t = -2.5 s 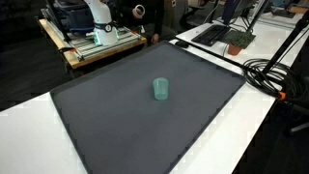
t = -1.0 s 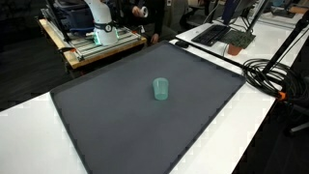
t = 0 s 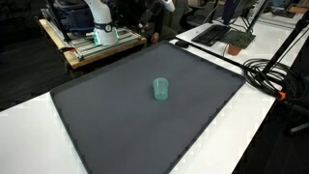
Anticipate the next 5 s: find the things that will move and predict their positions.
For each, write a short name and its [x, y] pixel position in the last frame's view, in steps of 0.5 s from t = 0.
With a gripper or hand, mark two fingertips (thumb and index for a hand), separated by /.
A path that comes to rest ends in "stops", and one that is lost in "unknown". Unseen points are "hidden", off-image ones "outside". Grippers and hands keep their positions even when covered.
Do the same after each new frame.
human hand on the left: outside [141, 14]/[143, 18] [137, 5]/[138, 9] [139, 7]/[140, 11] [137, 11]/[138, 15] [135, 15]/[136, 19] outside outside outside outside outside
gripper: [137, 31]/[136, 30] [144, 44]/[138, 41] [146, 48]/[138, 44] [147, 53]/[136, 48] [148, 54]/[136, 47] [157, 60]/[142, 56] [152, 66]/[137, 61] [159, 68]/[143, 66] [158, 75]/[142, 74] [161, 75]/[144, 74] [161, 80]/[144, 80]

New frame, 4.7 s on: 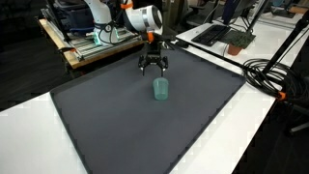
translucent green plastic cup: [161, 89] [161, 89] [161, 89] [163, 89] [166, 89] [167, 88] [170, 80] [171, 77] stops
gripper: [162, 76]/[145, 75] [161, 83]/[144, 82] [159, 88]/[150, 87] [159, 87]/[157, 87] [160, 87]/[159, 87] [161, 86]/[160, 86] [163, 78]/[162, 79] [164, 74]/[163, 75] stops

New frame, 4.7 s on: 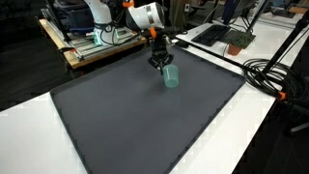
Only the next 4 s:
translucent green plastic cup: [170, 76] [170, 76] [170, 76] [170, 76] [169, 80] [168, 84] stops
gripper: [164, 74]/[163, 75] [164, 74]/[163, 75] [164, 74]/[163, 75] [164, 75]/[163, 75] [162, 78]/[161, 78] [161, 82]/[160, 82] [163, 83]/[158, 84] [170, 79]/[157, 80] [170, 60]/[155, 63]

